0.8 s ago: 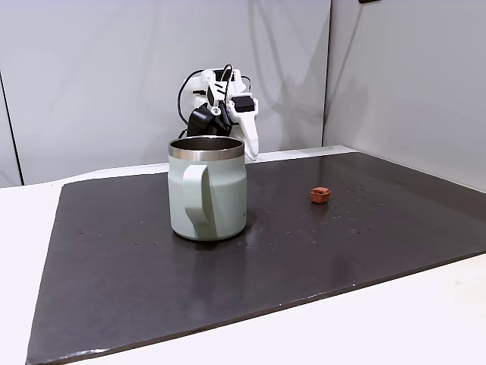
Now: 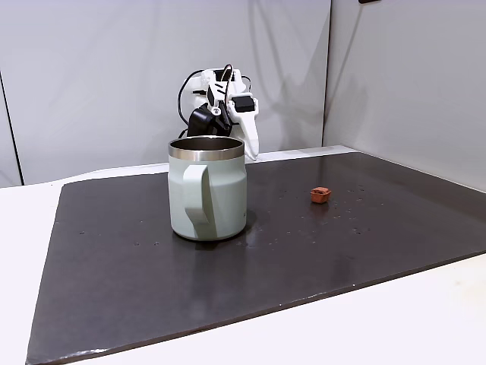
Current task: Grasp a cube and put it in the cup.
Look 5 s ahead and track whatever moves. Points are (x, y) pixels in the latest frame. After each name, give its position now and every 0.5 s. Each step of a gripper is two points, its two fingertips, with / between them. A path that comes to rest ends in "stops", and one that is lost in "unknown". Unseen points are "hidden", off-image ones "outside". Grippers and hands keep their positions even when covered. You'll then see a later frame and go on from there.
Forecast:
small red-orange cube: (320, 195) (320, 195) (320, 195) (320, 195) (320, 195) (320, 195) (320, 195) (316, 195) (315, 172) (299, 110) (230, 106)
white robot gripper: (254, 159)/(251, 157) (272, 141)/(269, 142) (291, 132)/(288, 134) (314, 153)/(306, 155) (325, 168)/(308, 164) (332, 184)/(308, 176) (331, 199)/(308, 188) (325, 203)/(307, 194) (321, 179)/(309, 172) (302, 113)/(295, 110) (227, 110)/(225, 108)

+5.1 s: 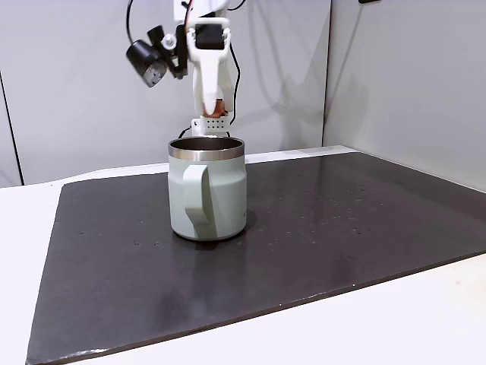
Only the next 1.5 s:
small red-orange cube: (213, 109) (207, 119) hidden hidden
white robot gripper: (210, 113)/(209, 111) (204, 124)/(203, 122) (207, 118)/(203, 124) (207, 117)/(203, 124)

